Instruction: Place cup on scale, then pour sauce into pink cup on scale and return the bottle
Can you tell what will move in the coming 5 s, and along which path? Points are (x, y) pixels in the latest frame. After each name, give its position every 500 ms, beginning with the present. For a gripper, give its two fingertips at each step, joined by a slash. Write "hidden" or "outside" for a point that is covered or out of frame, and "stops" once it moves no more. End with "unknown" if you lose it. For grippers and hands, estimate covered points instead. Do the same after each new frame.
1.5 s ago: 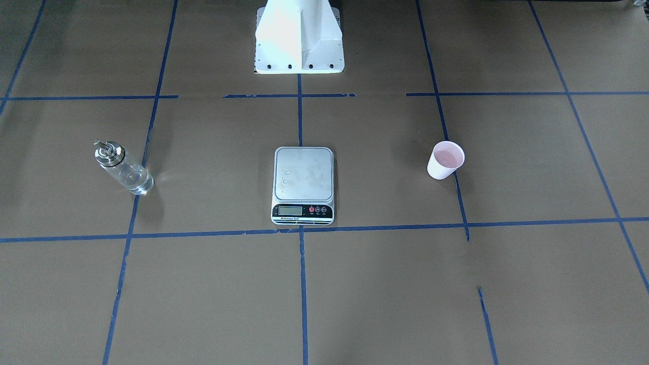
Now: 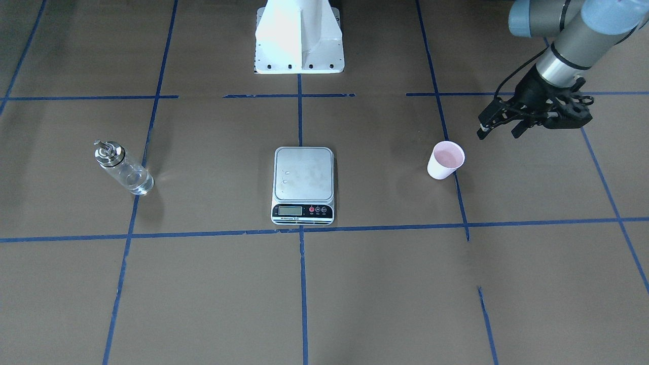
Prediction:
pink cup: (445, 160) (445, 160) (445, 160) (445, 160) (442, 158) (437, 156) (398, 150) (360, 144) (336, 146) (321, 153) (306, 160)
robot's left gripper: (513, 136)/(481, 136) (488, 146)/(459, 150) (482, 153)/(453, 157) (474, 151)/(445, 155) (467, 151)/(442, 155) (453, 154)/(448, 155) (439, 142)/(438, 142) (383, 137)/(382, 138) (333, 139)/(332, 139) (317, 154)/(316, 154) (316, 154)/(315, 155)

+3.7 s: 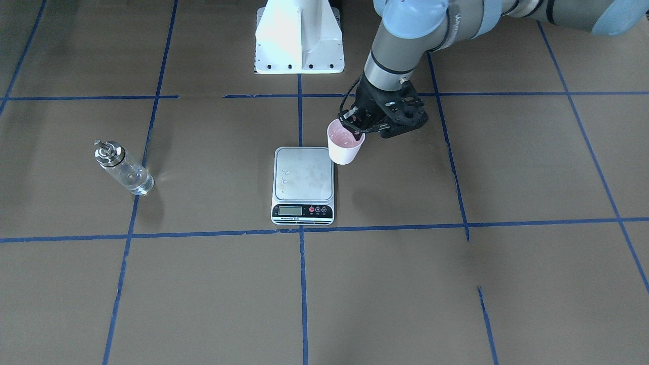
pink cup: (345, 142) (330, 149) (315, 156) (304, 162) stops
robot's left gripper: (359, 137)/(357, 138) (324, 146)/(323, 146) (317, 154)/(315, 155) (316, 155)/(315, 156) (320, 155)/(312, 158) (339, 144)/(306, 155) (368, 127)/(332, 135) (419, 121)/(379, 123) (471, 125)/(429, 124) (488, 127)/(445, 126) (508, 131)/(464, 127)
robot's right gripper: outside outside outside outside outside outside outside (30, 72)/outside (81, 76)/(39, 76) (103, 83)/(62, 83) (129, 87)/(88, 88)

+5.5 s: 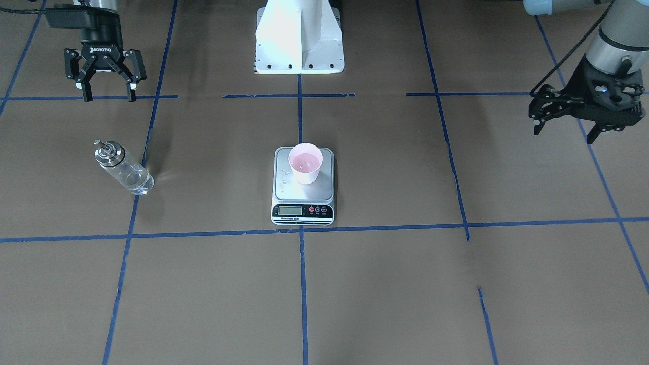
robot's left gripper: (585, 141)/(536, 133) (604, 148)/(555, 139) stops
robot's right gripper: (132, 101)/(91, 101) (133, 122)/(93, 122) (146, 134)/(108, 134) (148, 142)/(110, 142) (139, 154)/(99, 152) (149, 166)/(110, 163) (150, 170)/(111, 167) (150, 173)/(111, 171) (146, 176)/(107, 173) (145, 181)/(117, 180) (142, 178)/(111, 179)

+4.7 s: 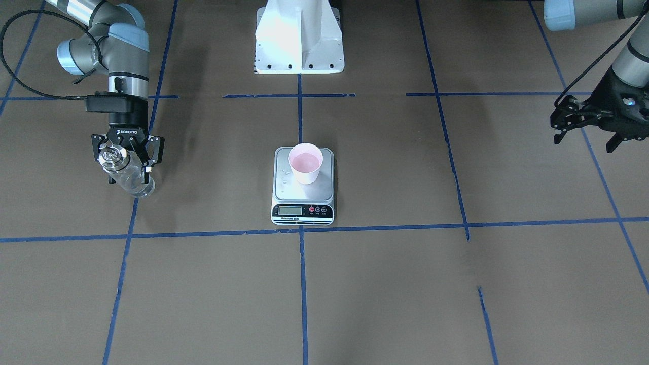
clear glass bottle with metal spout: (127, 170) (136, 162) (145, 154) (155, 149) (166, 147) (176, 145) (191, 145) (205, 148) (211, 149) (218, 150) (225, 156)
robot's left gripper: (606, 150)/(557, 142) (604, 149)/(556, 140) (610, 149)/(561, 140) outside/(622, 140) outside outside outside stops
robot's right gripper: (144, 183)/(115, 182) (142, 174)/(109, 175) (162, 165)/(127, 164) (168, 163)/(133, 161) (184, 160)/(150, 154) (190, 157)/(160, 150) (198, 158)/(172, 149) (216, 162)/(194, 153) (219, 165)/(201, 155) (221, 163)/(208, 153) (223, 168)/(212, 157)

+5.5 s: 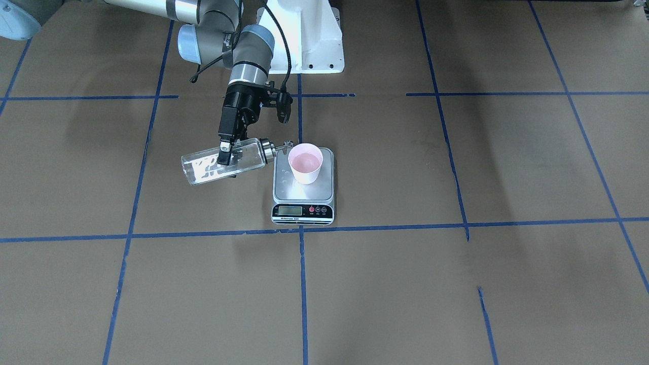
clear glass bottle with metal spout: (231, 161) (230, 160) (228, 159) (227, 158) (228, 158) (228, 157) (229, 157) (231, 156) (232, 155) (233, 151) (235, 147)
robot's right gripper: (231, 174)/(224, 162) (227, 174)/(223, 162) (225, 173)/(222, 159) (225, 171)/(223, 157) (225, 171)/(224, 157) (225, 171)/(224, 157) (226, 171)/(224, 157) (229, 170)/(226, 155) (231, 169)/(228, 154) (236, 167)/(228, 153) (241, 161)/(227, 149)

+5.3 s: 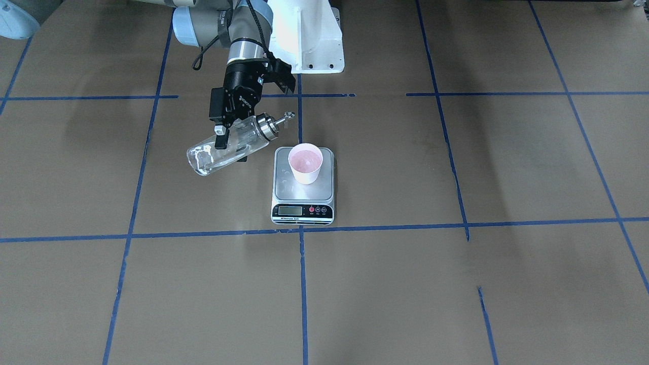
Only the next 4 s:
clear glass bottle with metal spout: (235, 144) (218, 143) (184, 150) (155, 156) (139, 160) (130, 164) (125, 166) stops
robot's right gripper: (241, 158)/(223, 147) (230, 158)/(204, 150) (197, 162)/(165, 157) (171, 172)/(138, 166) (160, 175)/(130, 169) (139, 180)/(112, 177) stops

